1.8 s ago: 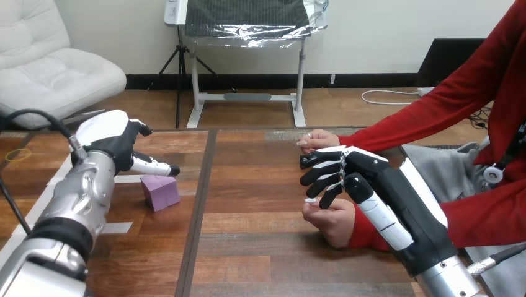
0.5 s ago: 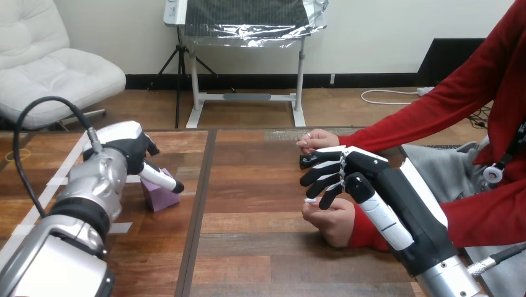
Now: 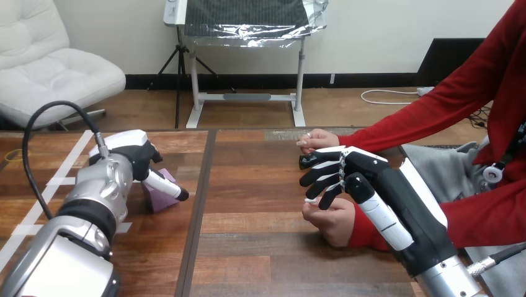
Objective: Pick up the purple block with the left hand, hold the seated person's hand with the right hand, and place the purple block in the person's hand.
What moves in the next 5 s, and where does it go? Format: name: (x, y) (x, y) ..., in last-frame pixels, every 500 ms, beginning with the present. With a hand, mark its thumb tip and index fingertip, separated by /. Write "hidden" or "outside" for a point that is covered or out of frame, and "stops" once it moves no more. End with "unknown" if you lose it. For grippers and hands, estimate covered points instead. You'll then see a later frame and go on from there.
left robot hand: (187, 196)/(160, 160) (184, 199)/(156, 161) (184, 199)/(155, 161) (188, 202)/(159, 159) (187, 204)/(160, 161) (183, 206)/(157, 166) (180, 209)/(155, 171) (178, 214)/(154, 176) (175, 217)/(152, 180) (169, 219)/(152, 181) (164, 218)/(153, 182)

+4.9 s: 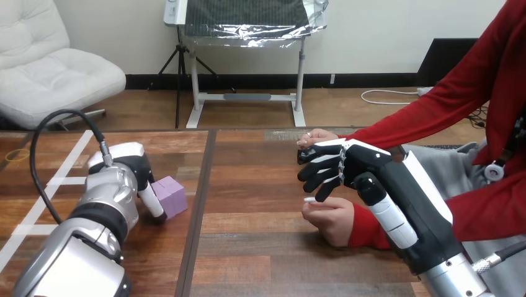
left robot hand: (164, 220)/(153, 182) (164, 210)/(155, 179) (164, 202)/(154, 173) (164, 206)/(154, 176) (170, 213)/(155, 179) (182, 211)/(157, 179) (182, 211)/(157, 179) (181, 211)/(156, 179) (180, 211)/(156, 178) stops

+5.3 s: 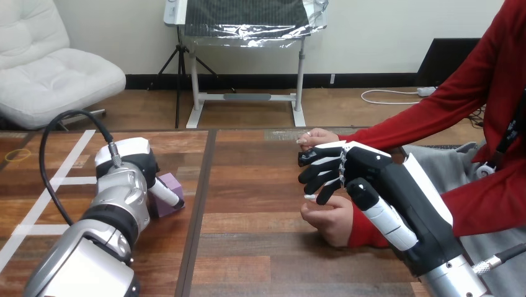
left robot hand: (182, 205)/(159, 171) (182, 205)/(162, 173) (180, 206)/(163, 176) (178, 210)/(165, 179) (177, 212)/(165, 180) (177, 212)/(165, 180) (177, 213)/(164, 179) (176, 211)/(161, 175) (175, 210)/(161, 174) (175, 208)/(160, 173) (179, 202)/(162, 169)

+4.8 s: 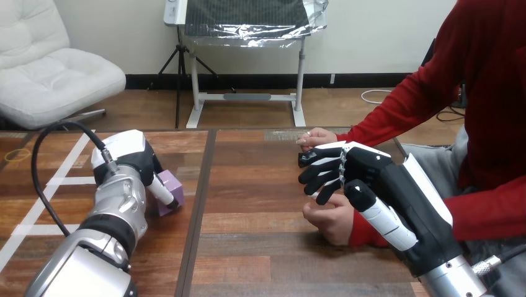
purple block: (166, 192) (173, 184) (182, 173) (186, 157) (183, 153) (176, 155) (168, 164) (165, 152) (166, 136) (168, 133) (169, 140)
left robot hand: (175, 206)/(160, 171) (184, 197)/(165, 165) (194, 184)/(173, 155) (201, 165)/(177, 139) (198, 159)/(171, 135) (192, 162)/(163, 138) (184, 171)/(156, 148) (181, 158)/(150, 134) (183, 144)/(151, 118) (185, 141)/(152, 116) (186, 147)/(154, 123)
right robot hand: (347, 185)/(299, 160) (344, 185)/(301, 160) (339, 185)/(304, 159) (332, 184)/(308, 154) (333, 180)/(317, 144) (340, 174)/(329, 133) (359, 166)/(345, 124) (367, 158)/(358, 121) (371, 169)/(366, 124) (373, 188)/(370, 139) (372, 212)/(369, 161)
human hand on the left: (309, 195)/(308, 215) (308, 194)/(308, 215) (308, 194)/(308, 215) (308, 194)/(307, 215) (308, 194)/(307, 215) (308, 194)/(307, 215) (307, 195)/(307, 215) (308, 197)/(307, 216) (305, 199)/(307, 218) (302, 205)/(307, 220) (300, 212)/(305, 223)

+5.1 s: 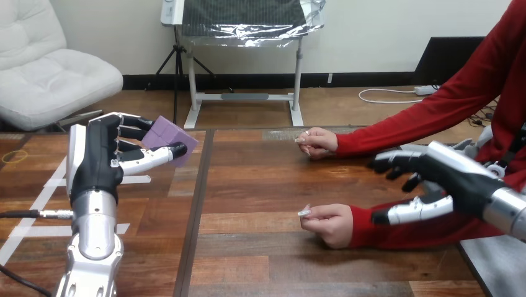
right robot hand: (372, 217)/(369, 165) (372, 233)/(364, 180) (378, 240)/(367, 184) (385, 254)/(367, 193) (391, 260)/(369, 198) (392, 259)/(371, 202) (390, 252)/(374, 201) (384, 251)/(377, 201) (378, 248)/(380, 200) (375, 246)/(379, 199) (373, 245)/(379, 198)

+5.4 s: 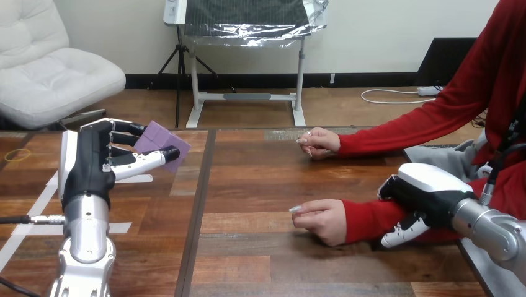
purple block: (162, 147) (163, 147) (165, 147) (168, 147) (172, 148) (172, 148) (173, 147) (179, 146) (193, 147) (215, 146) (228, 144)
left robot hand: (179, 153)/(146, 130) (180, 153)/(147, 129) (181, 153)/(149, 129) (185, 153)/(153, 129) (188, 153)/(157, 130) (188, 153)/(157, 130) (190, 152)/(159, 129) (195, 152)/(164, 128) (208, 154)/(178, 129) (229, 151)/(200, 128) (242, 150)/(214, 127)
right robot hand: (372, 244)/(379, 198) (370, 239)/(377, 192) (368, 232)/(376, 184) (364, 225)/(373, 177) (358, 216)/(369, 169) (354, 210)/(365, 162) (352, 208)/(362, 159) (348, 207)/(359, 158) (344, 207)/(355, 158) (338, 205)/(349, 156) (334, 204)/(345, 155)
human hand on the left: (290, 210)/(297, 223) (286, 212)/(293, 225) (283, 203)/(287, 221) (278, 183)/(272, 212) (276, 158)/(257, 205) (275, 144)/(249, 200) (271, 138)/(245, 194) (267, 137)/(242, 193) (264, 137)/(239, 194) (263, 130)/(233, 192) (262, 124)/(229, 190)

